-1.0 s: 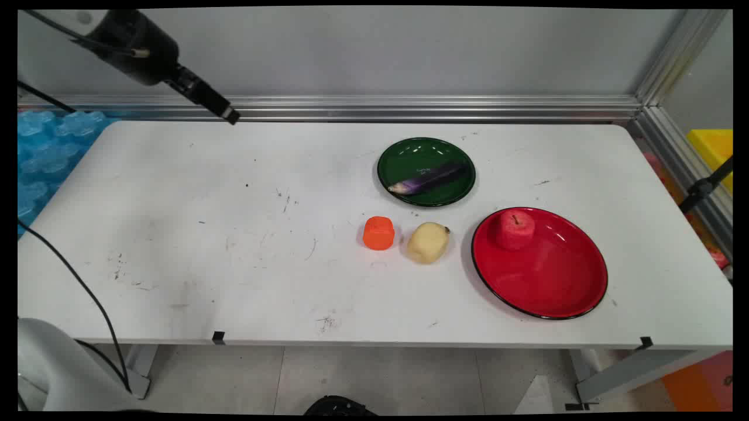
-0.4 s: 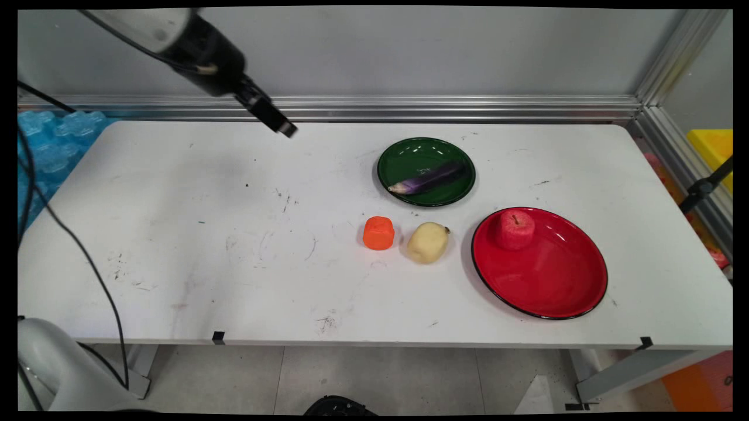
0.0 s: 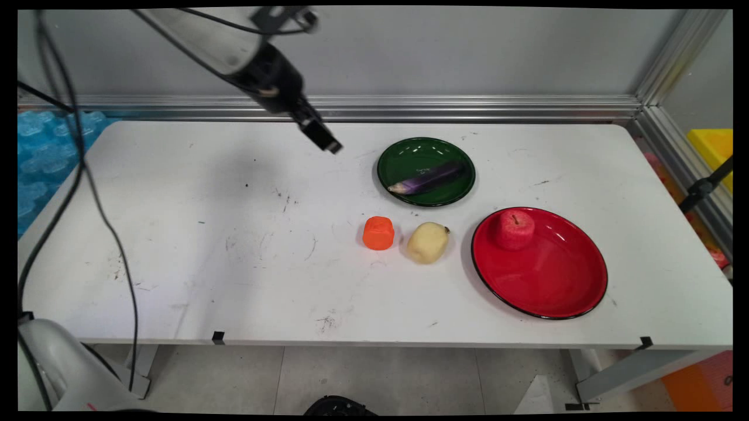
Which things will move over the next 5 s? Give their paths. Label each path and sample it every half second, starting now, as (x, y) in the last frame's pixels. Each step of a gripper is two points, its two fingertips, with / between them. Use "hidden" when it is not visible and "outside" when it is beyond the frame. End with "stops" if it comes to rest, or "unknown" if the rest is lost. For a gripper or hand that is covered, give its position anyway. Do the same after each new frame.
purple eggplant: (429, 178) (429, 178) (429, 178) (429, 178) (429, 178) (431, 176) (428, 161) (414, 176) (400, 191) (388, 210) (388, 241)
black robot gripper: (335, 152)/(339, 144) (384, 166)/(388, 159) (418, 179)/(419, 168) (435, 185)/(430, 171) (441, 186)/(433, 171) (441, 181)/(435, 167) (438, 166)/(433, 153) (418, 183)/(417, 169) (398, 199)/(400, 185) (381, 220)/(387, 204) (380, 252)/(387, 235)

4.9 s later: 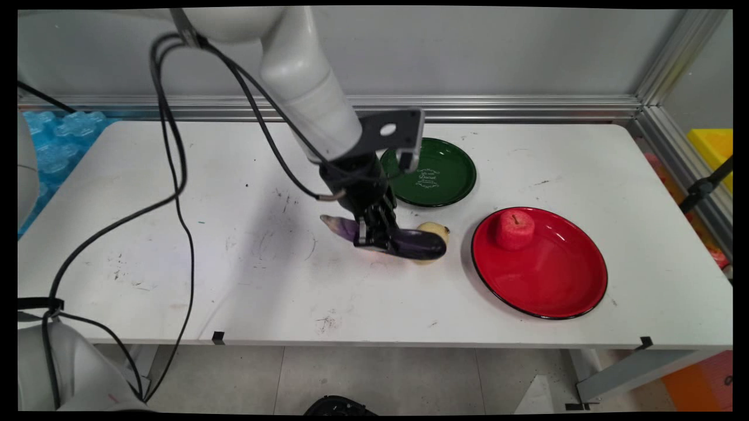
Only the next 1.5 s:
purple eggplant: (387, 239) (392, 254) (396, 270) (400, 284)
black robot gripper: (379, 249)/(386, 233) (384, 267)/(390, 248) (388, 286)/(393, 264) (392, 303)/(397, 278)

